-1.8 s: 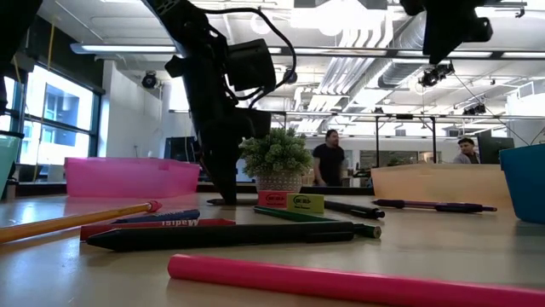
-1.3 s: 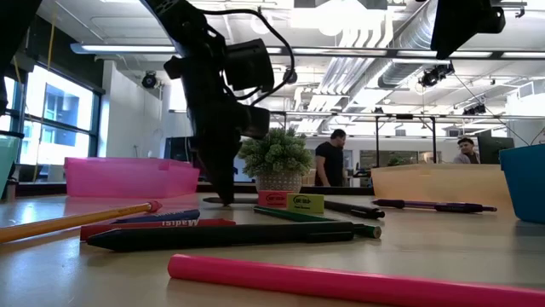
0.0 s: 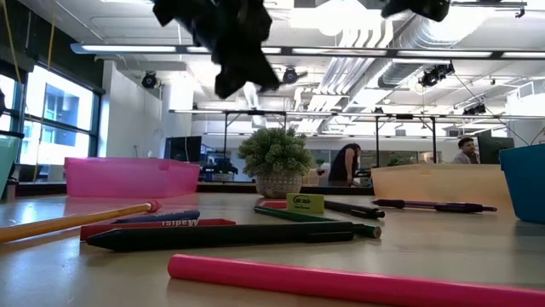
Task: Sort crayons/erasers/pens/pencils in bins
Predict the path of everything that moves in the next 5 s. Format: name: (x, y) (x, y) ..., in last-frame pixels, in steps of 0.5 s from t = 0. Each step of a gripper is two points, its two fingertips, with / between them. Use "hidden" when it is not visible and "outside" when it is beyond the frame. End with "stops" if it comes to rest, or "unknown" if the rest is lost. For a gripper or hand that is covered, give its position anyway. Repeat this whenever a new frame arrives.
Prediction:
gray crayon: (267, 87) hidden hidden hidden hidden hidden hidden (442, 43) (530, 55) hidden hidden
robot's left gripper: (277, 86)/(277, 85) (312, 4)/(312, 3) outside outside outside outside (309, 21)/(312, 7) (289, 59)/(293, 48) (282, 69)/(286, 59) (274, 79)/(278, 69) (232, 108)/(239, 100)
robot's right gripper: (380, 4)/(382, 17) outside outside outside outside outside (345, 2)/(345, 3) (436, 27)/(436, 28) (514, 39)/(514, 39) outside outside

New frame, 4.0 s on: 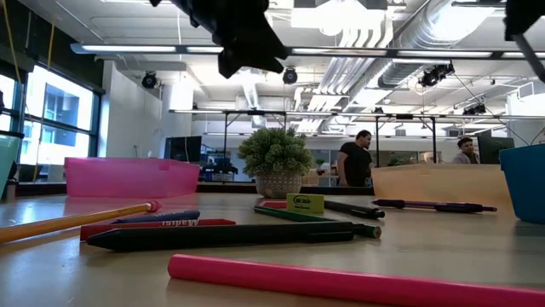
yellow pencil: (72, 222) (72, 222) (72, 222) (72, 222) (72, 222) (72, 222) (71, 221) (65, 205) (60, 142) (55, 80) (28, 54)
robot's left gripper: (282, 69)/(286, 59) (274, 79)/(278, 69) (232, 108)/(239, 100) (195, 116)/(205, 107) (166, 131)/(183, 123) (152, 180)/(173, 178) (146, 218)/(168, 219) (160, 219)/(163, 220) (175, 194)/(176, 194) (165, 94)/(166, 93) (65, 70)/(66, 69)
robot's right gripper: (514, 39)/(514, 39) outside outside outside outside outside/(452, 22) (452, 3)/(449, 26) (455, 8)/(452, 30) (451, 9)/(449, 31) (445, 13)/(444, 33) (420, 28)/(423, 45)

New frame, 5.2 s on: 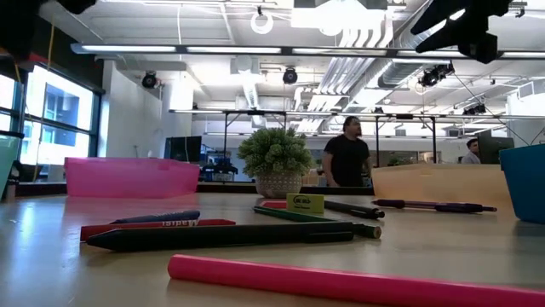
robot's left gripper: (27, 70)/(29, 69) outside outside outside outside (57, 75)/(65, 59) (113, 70)/(121, 54) (113, 71)/(121, 55) (110, 71)/(117, 55) stops
robot's right gripper: (412, 37)/(416, 52) (402, 53)/(406, 66) (446, 101)/(450, 108) (470, 131)/(468, 135) (479, 147)/(471, 149) (466, 156)/(460, 158) (464, 179)/(455, 179) (453, 206)/(444, 204) (453, 215)/(445, 213) (452, 215)/(449, 214) (453, 207)/(451, 206)

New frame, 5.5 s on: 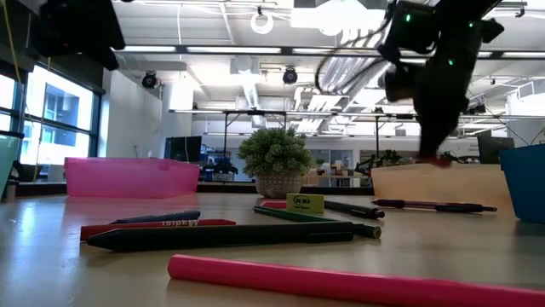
red eraser: (433, 161) (361, 83) (330, 27) hidden hidden hidden hidden hidden hidden (241, 24) (202, 70)
robot's left gripper: (125, 74)/(132, 59) (172, 79)/(177, 70) (210, 51)/(217, 45) (235, 17)/(243, 13) (241, 4)/(249, 2) (239, 3)/(247, 1) outside outside outside (238, 25)/(238, 25) (198, 74)/(198, 74)
robot's right gripper: (421, 159)/(422, 161) (341, 72)/(343, 77) (319, 14)/(320, 20) outside outside outside outside outside outside outside/(250, 14) outside/(273, 18)

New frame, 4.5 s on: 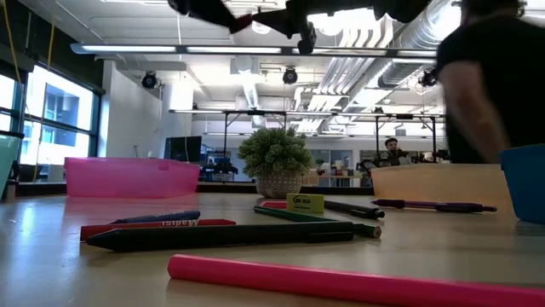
red eraser: (241, 24) (202, 70) (163, 115) (155, 133) (151, 141) (147, 141) hidden hidden hidden hidden hidden
robot's left gripper: (238, 25)/(238, 25) (198, 74)/(198, 74) (159, 113)/(160, 113) (151, 129)/(152, 130) (148, 137)/(149, 137) (144, 138)/(151, 137) (141, 138)/(149, 138) (130, 130)/(135, 129) (166, 91)/(171, 87) (191, 60)/(193, 56) (196, 52)/(197, 50)
robot's right gripper: outside/(250, 14) outside/(273, 18) (300, 21)/(310, 36) (335, 69)/(345, 82) (342, 72)/(351, 85) (342, 72)/(352, 86) (331, 63)/(341, 78) (323, 62)/(333, 76) (372, 109)/(381, 118) (407, 154)/(412, 156) (441, 187)/(444, 187)

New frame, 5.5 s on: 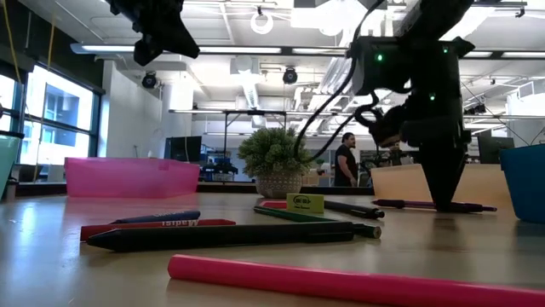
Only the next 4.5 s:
purple pen: (434, 206) (434, 206) (436, 205) (422, 167) (393, 107) (404, 103) (416, 140) (423, 170) hidden hidden
robot's left gripper: (196, 53)/(197, 51) (192, 57)/(193, 55) (192, 58)/(193, 56) (191, 58)/(193, 56) (188, 64)/(193, 55) (188, 65)/(193, 55) (187, 65)/(193, 55) (187, 65)/(193, 56) (184, 68)/(190, 59) (184, 68)/(189, 58)
robot's right gripper: (440, 210)/(444, 208) (448, 221)/(450, 220) (446, 213)/(447, 213) (425, 171)/(426, 171) (395, 113)/(397, 113) (405, 109)/(406, 109) (419, 144)/(421, 144) (428, 171)/(429, 171) (433, 181)/(435, 181) (433, 182)/(435, 182)

